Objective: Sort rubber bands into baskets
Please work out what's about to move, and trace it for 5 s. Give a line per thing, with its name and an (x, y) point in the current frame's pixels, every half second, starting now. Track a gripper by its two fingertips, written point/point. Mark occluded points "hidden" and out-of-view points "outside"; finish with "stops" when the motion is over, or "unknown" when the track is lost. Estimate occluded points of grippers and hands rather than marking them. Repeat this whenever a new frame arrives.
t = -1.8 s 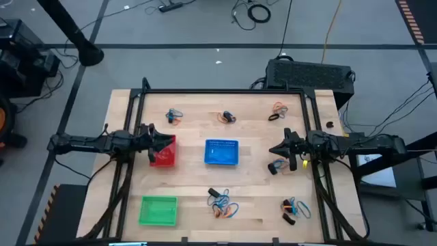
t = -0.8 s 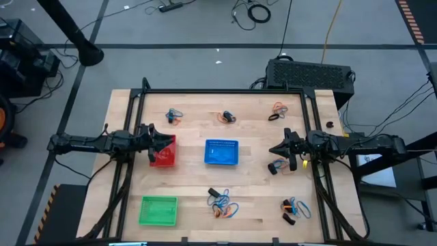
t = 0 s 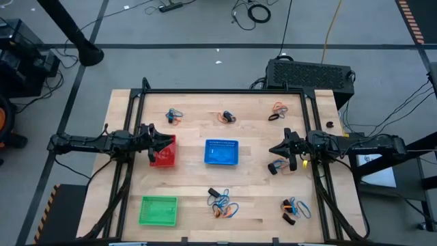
robot's left gripper: (174, 138)/(174, 142) (174, 138)/(174, 142) (174, 138)/(174, 142) (173, 134)/(173, 138) (172, 133)/(172, 135) (177, 129)/(176, 131) (204, 150)/(203, 156) (225, 180)/(224, 185) (238, 193)/(238, 198) (226, 193)/(226, 198) (226, 191)/(226, 197)
robot's right gripper: (269, 151)/(269, 151) (269, 151)/(269, 151) (269, 150)/(269, 150) (269, 142)/(269, 142) (264, 144)/(264, 144) (249, 155)/(249, 155) (235, 173)/(235, 173) (241, 193)/(241, 193) (255, 203)/(255, 203) (252, 200)/(252, 200) (250, 196)/(250, 196)

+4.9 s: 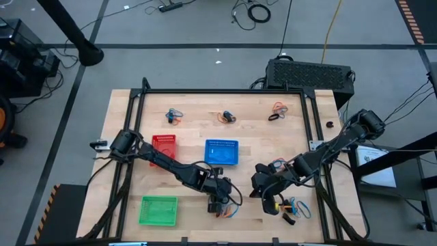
blue rubber band: hidden hidden hidden (223, 196) hidden hidden hidden hidden hidden (166, 155) (166, 155)
robot's left gripper: (226, 191)/(226, 197) (227, 187)/(228, 192) (226, 190)/(227, 193) (236, 191)/(236, 191) (222, 178)/(222, 178) (188, 157)/(188, 157) (165, 147)/(165, 147) (165, 148)/(165, 148) (164, 149)/(166, 150) (166, 142)/(168, 144) (162, 119)/(164, 122)
robot's right gripper: (250, 197)/(250, 197) (250, 196)/(250, 196) (250, 196)/(250, 196) (250, 196)/(250, 196) (243, 190)/(243, 190) (228, 171)/(228, 171) (211, 163)/(211, 163) (205, 162)/(205, 162) (221, 154)/(221, 154) (231, 151)/(231, 151) (228, 139)/(228, 139)

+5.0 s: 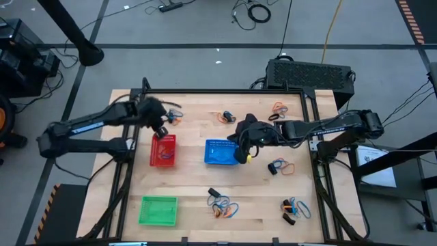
blue rubber band: (173, 115) (173, 115) hidden hidden hidden hidden hidden (173, 119) (170, 135) (167, 150) (167, 150)
black rubber band: (171, 118) (171, 118) hidden hidden hidden hidden hidden hidden hidden (162, 117) (162, 117)
robot's left gripper: (162, 119)/(164, 122) (163, 118)/(163, 122) (166, 117)/(166, 120) (168, 114)/(167, 119) (168, 114)/(167, 121) (166, 116)/(166, 117) (167, 113)/(167, 113) (173, 120)/(173, 120) (166, 143)/(166, 143) (160, 151)/(160, 151) (162, 150)/(163, 151)
robot's right gripper: (228, 139)/(228, 139) (232, 149)/(232, 149) (238, 153)/(238, 153) (239, 153)/(239, 153) (239, 153)/(239, 153) (239, 152)/(239, 152) (239, 152)/(239, 152) (245, 145)/(245, 145) (265, 119)/(265, 119) (278, 112)/(278, 112) (280, 109)/(280, 109)

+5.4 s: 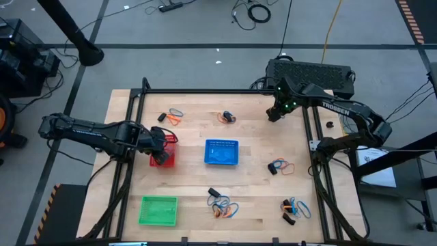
blue rubber band: (221, 201) (221, 201) (221, 201) hidden hidden (221, 201) (221, 201) (221, 201) (217, 194) (212, 186) hidden
robot's left gripper: (162, 149)/(165, 152) (191, 148)/(191, 153) (213, 164)/(212, 170) (230, 189)/(228, 194) (229, 194)/(227, 199) (226, 192)/(225, 197) (225, 193)/(224, 199) (226, 197)/(226, 198) (223, 189)/(223, 189) (204, 166)/(204, 166) (171, 148)/(171, 148)
robot's right gripper: (277, 111)/(277, 111) (272, 117)/(272, 117) (269, 131)/(269, 131) (266, 153)/(266, 153) (267, 163)/(267, 163) (262, 163)/(262, 163) (260, 164)/(260, 164) (245, 169)/(245, 169) (244, 171)/(244, 171) (239, 171)/(239, 171) (233, 165)/(233, 165)

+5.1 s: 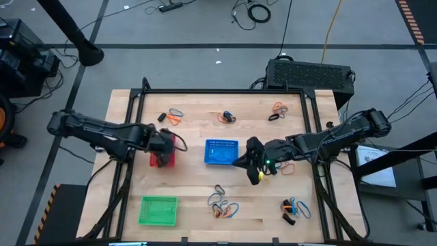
robot's left gripper: (165, 147)/(165, 147) (161, 147)/(162, 148) (160, 146)/(163, 151) (196, 147)/(198, 153) (233, 160)/(233, 167) (266, 165)/(267, 172) (283, 159)/(284, 166) (274, 158)/(275, 165) (274, 159)/(275, 164) (276, 161)/(276, 162) (280, 161)/(280, 161)
robot's right gripper: (232, 163)/(232, 163) (230, 154)/(230, 154) (230, 155)/(230, 155) (247, 169)/(247, 169) (275, 161)/(275, 161) (281, 151)/(281, 151) (286, 148)/(286, 148) stops

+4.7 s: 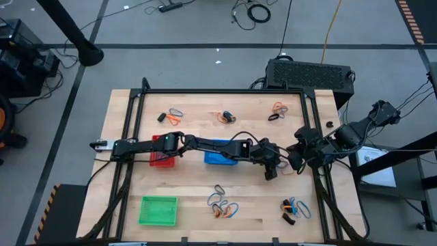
robot's left gripper: (281, 160)/(281, 160) (285, 162)/(285, 162) (273, 155)/(273, 155) (270, 152)/(271, 154) (270, 150)/(271, 155) (272, 152)/(272, 157) (274, 149)/(274, 155) (273, 145)/(273, 156) (275, 155)/(271, 166) (273, 149)/(271, 160) (270, 144)/(270, 155)
robot's right gripper: (287, 149)/(287, 149) (287, 149)/(287, 149) (287, 147)/(287, 147) (287, 147)/(287, 147) (287, 146)/(287, 146) (287, 146)/(287, 146) (287, 148)/(287, 148) (287, 148)/(287, 148) (286, 143)/(286, 143) (289, 159)/(289, 159) (293, 165)/(293, 165)

